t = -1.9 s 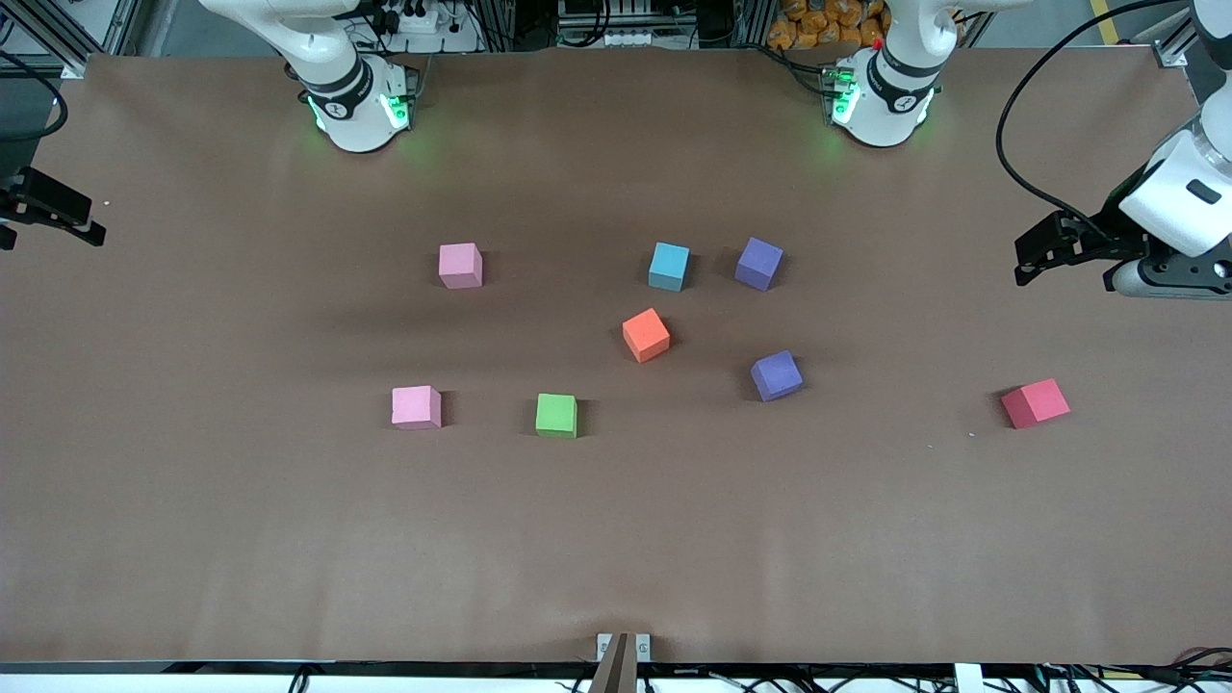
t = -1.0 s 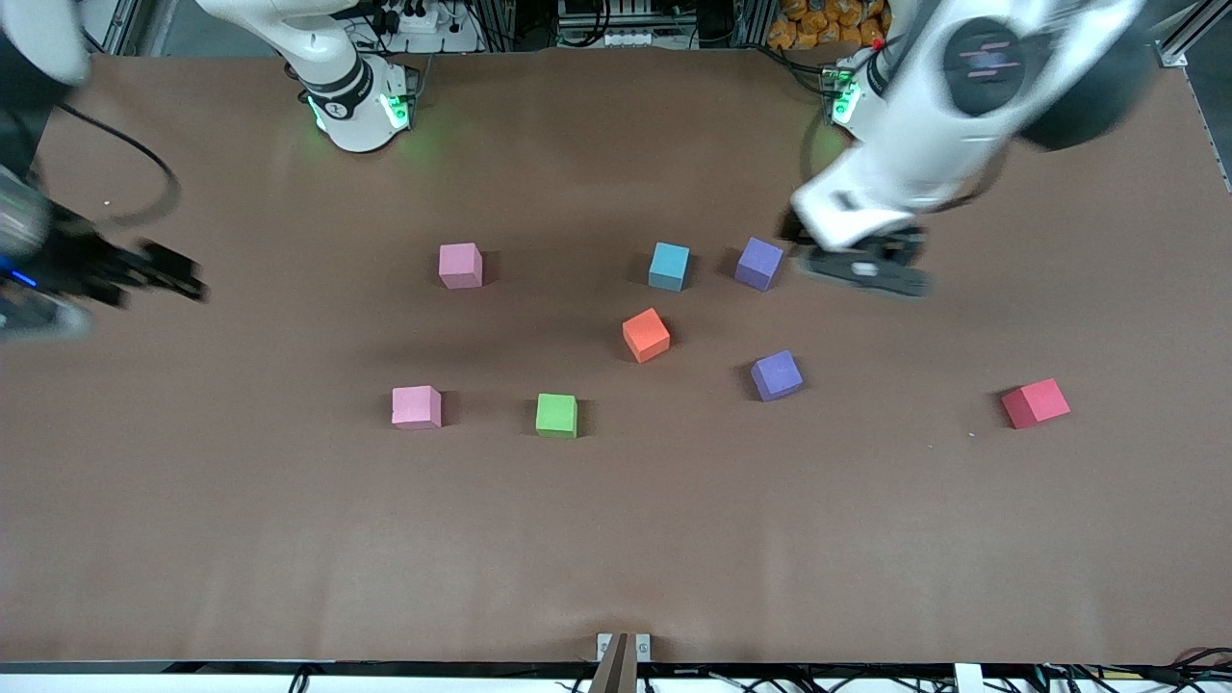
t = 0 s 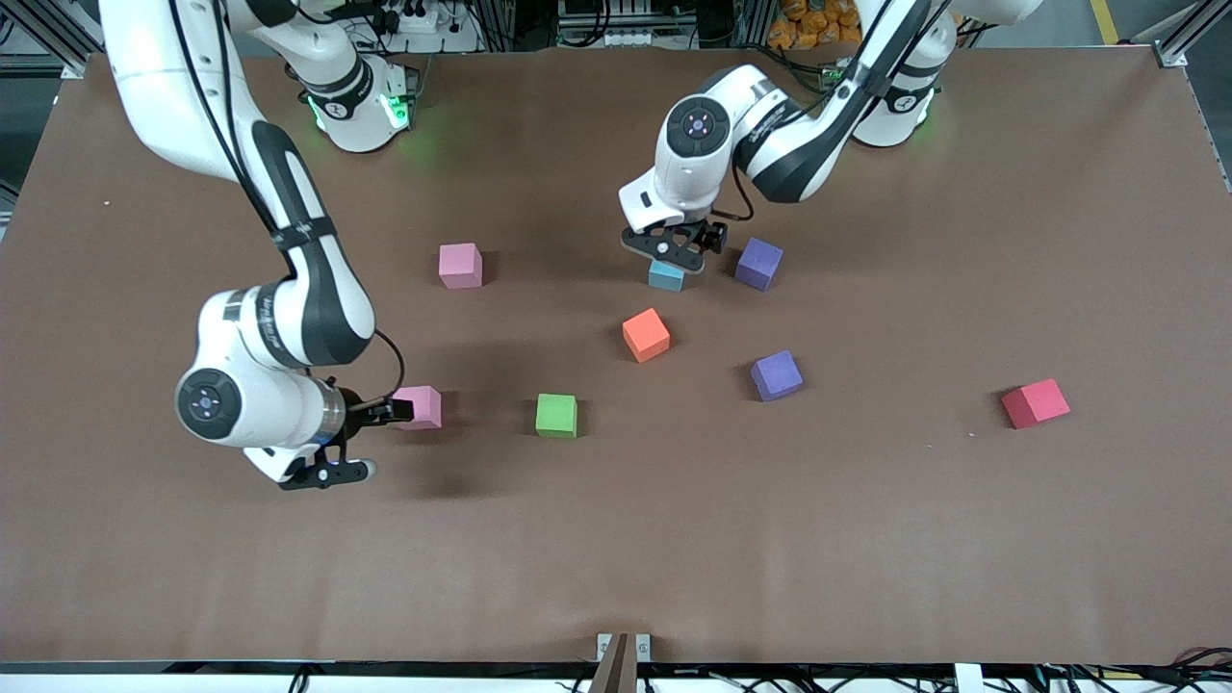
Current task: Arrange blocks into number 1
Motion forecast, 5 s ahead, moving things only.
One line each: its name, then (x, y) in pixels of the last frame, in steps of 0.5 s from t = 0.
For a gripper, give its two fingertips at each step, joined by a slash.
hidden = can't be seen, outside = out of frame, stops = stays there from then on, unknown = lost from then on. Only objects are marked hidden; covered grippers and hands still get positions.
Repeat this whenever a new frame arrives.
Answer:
cyan block: (668, 266) (668, 266) (668, 266) (668, 266) hidden hidden hidden hidden hidden hidden (626, 208)
pink block: (416, 406) (416, 406) (416, 406) (416, 406) (419, 378) (428, 340) (433, 298) (438, 278) (452, 268) (472, 260) hidden
robot's left gripper: (651, 231)/(699, 250) (649, 242)/(697, 254) (645, 243)/(693, 250) (649, 259)/(697, 265) (648, 257)/(680, 261) (630, 240)/(658, 239) (612, 207)/(639, 207) (607, 195)/(637, 197) (595, 218)/(642, 220) (618, 281)/(670, 275) (631, 331)/(682, 318)
robot's right gripper: (354, 423)/(407, 415) (374, 416)/(424, 413) (385, 415)/(434, 412) (395, 416)/(437, 414) (400, 404)/(434, 404) (413, 345)/(447, 344) (417, 301)/(450, 301) (415, 282)/(448, 282) (430, 272)/(464, 271) (472, 266)/(505, 264) (537, 254)/(569, 252)

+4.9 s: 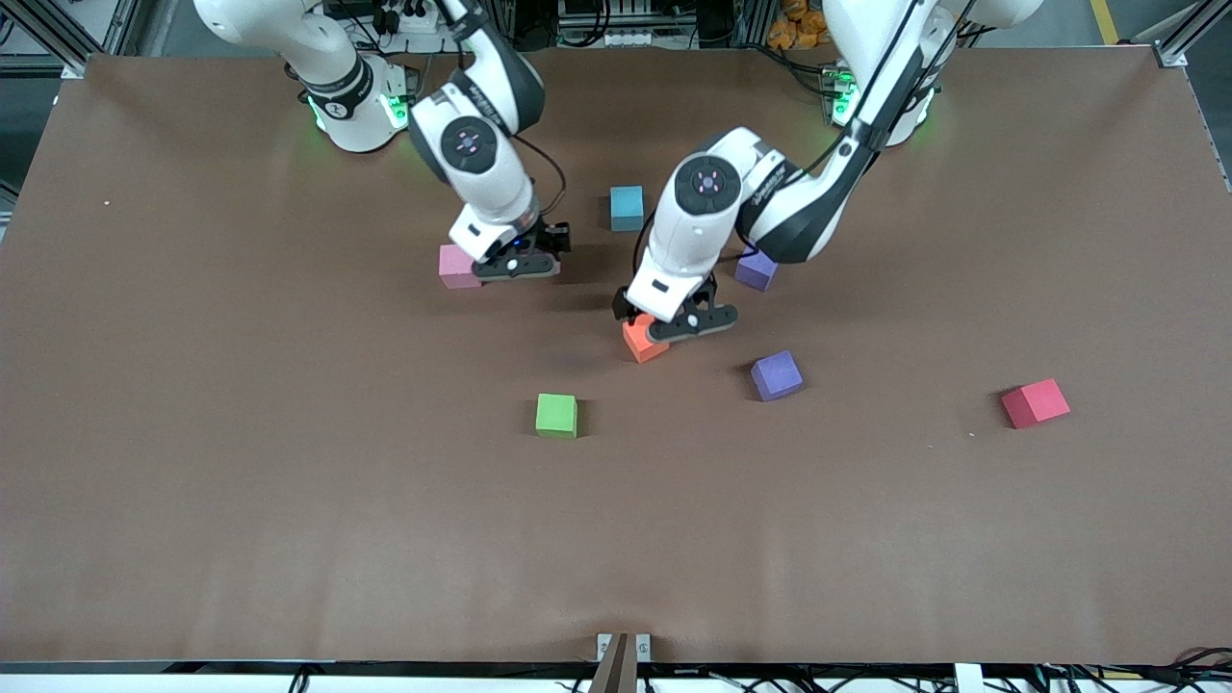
orange block: (645, 335) (645, 335) (645, 335) hidden (654, 356) (703, 358) (747, 359) (751, 346) hidden (634, 274) (623, 276)
robot's left gripper: (631, 321)/(682, 309) (629, 352)/(677, 334) (628, 351)/(674, 334) (626, 347)/(666, 333) (643, 362)/(674, 354) (702, 367)/(734, 362) (738, 364)/(771, 359) (737, 350)/(770, 344) (661, 295)/(692, 295) (607, 276)/(635, 277) (601, 277)/(629, 278)
robot's right gripper: (522, 259)/(554, 257) (567, 235)/(599, 236) (584, 240)/(615, 242) (594, 244)/(625, 246) (605, 243)/(635, 245) (608, 240)/(639, 241) (604, 235)/(648, 237) (577, 250)/(624, 254) (483, 316)/(530, 319) (432, 324)/(481, 316) (429, 294)/(475, 282)

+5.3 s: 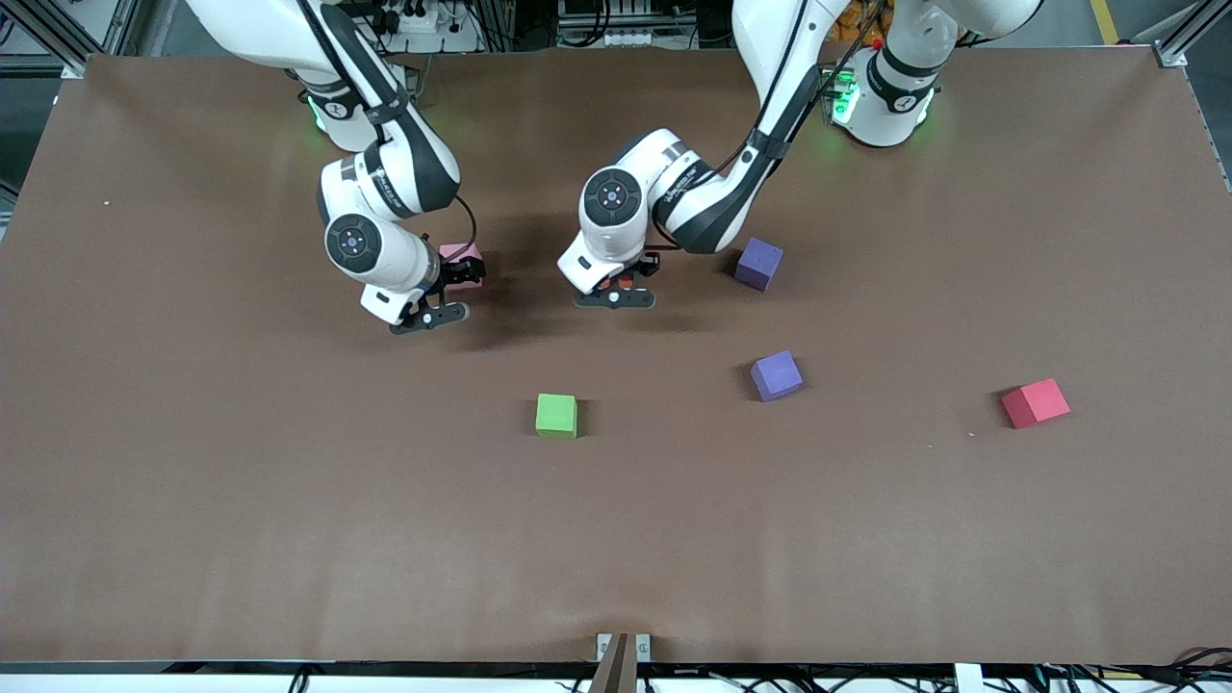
pink block: (460, 266) (460, 266) (465, 265) (470, 264) (471, 269) (491, 278) (541, 290) (591, 301) (612, 298) stops
robot's left gripper: (602, 275)/(630, 275) (602, 269)/(629, 270) (602, 265)/(629, 268) (600, 263)/(630, 267) (593, 279)/(645, 282) (678, 298)/(733, 293) (724, 273)/(776, 285) (731, 261)/(778, 278) (733, 253)/(778, 271) (735, 251)/(780, 269) (738, 255)/(767, 267)
robot's right gripper: (429, 289)/(474, 277) (442, 276)/(480, 268) (461, 267)/(493, 262) (459, 271)/(488, 267) (455, 272)/(485, 267) (467, 297)/(497, 292) (536, 314)/(568, 312) (577, 309)/(609, 308) (596, 303)/(628, 301) (602, 292)/(638, 289) (577, 305)/(626, 302)

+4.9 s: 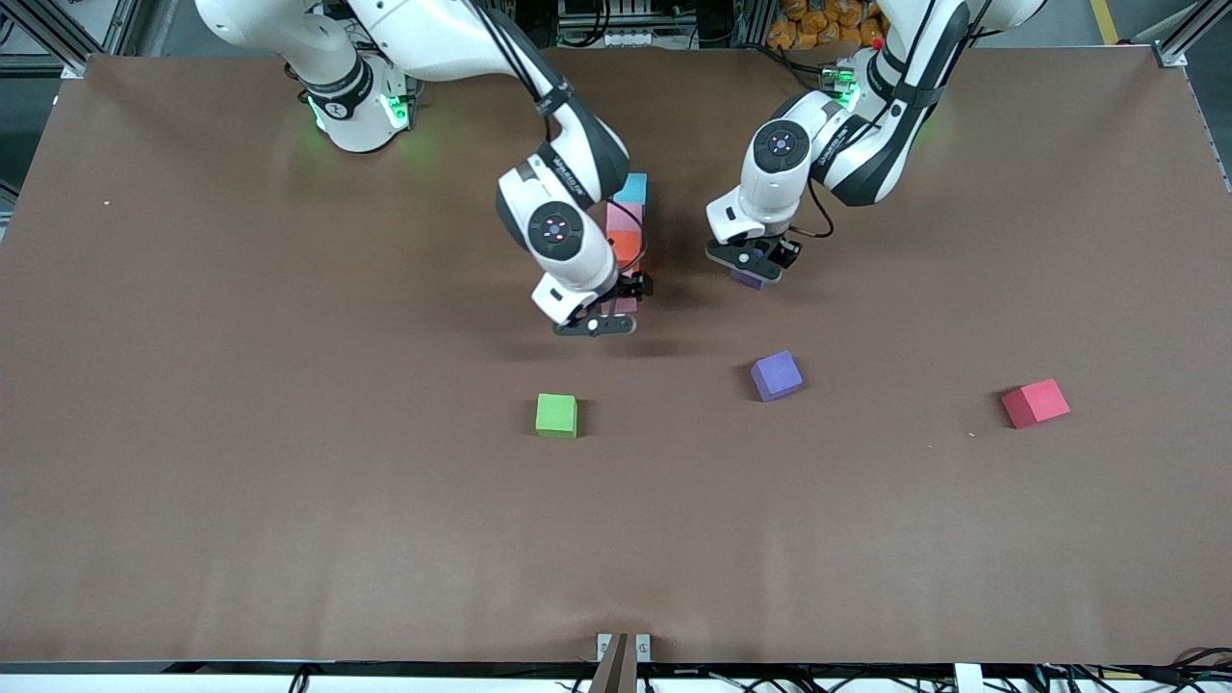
purple block: (751, 266) (740, 279) (722, 294) (690, 302) (666, 321) (646, 326) (626, 331) (620, 326) (616, 316) stops
robot's left gripper: (739, 254)/(768, 266) (723, 270)/(753, 281) (713, 280)/(746, 290) (669, 288)/(702, 298) (643, 321)/(676, 329) (618, 335)/(650, 341) (603, 327)/(634, 332) (597, 319)/(627, 324) (595, 309)/(625, 314) (607, 309)/(637, 314) (596, 311)/(641, 317)
robot's right gripper: (589, 299)/(637, 295) (524, 324)/(575, 319) (422, 367)/(476, 352) (294, 352)/(358, 341) (170, 319)/(240, 314) (85, 282)/(165, 282) (80, 271)/(159, 272) (59, 268)/(138, 268) (71, 270)/(150, 267) (73, 270)/(152, 267) (58, 269)/(136, 268)

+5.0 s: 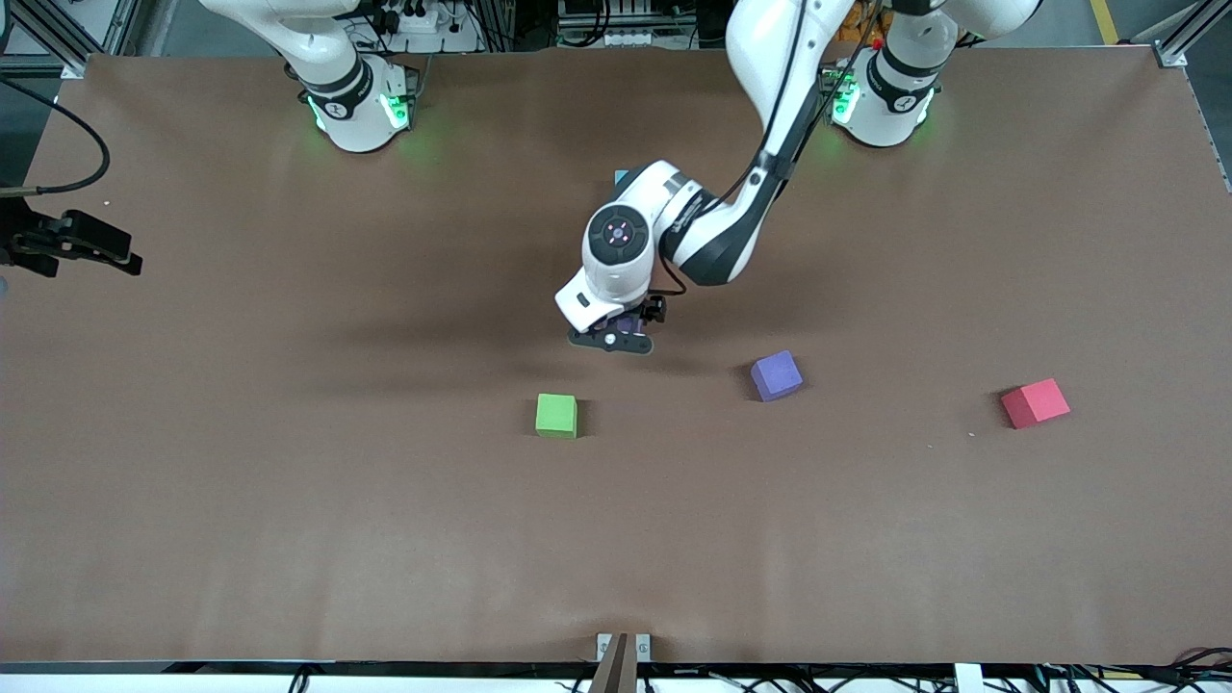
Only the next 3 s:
robot's left gripper: (593, 312)/(642, 319) (647, 320)/(709, 324) (785, 328)/(857, 327) (915, 321)/(990, 319) (954, 297)/(1031, 295) (987, 292)/(1066, 292) (982, 287)/(1062, 288)

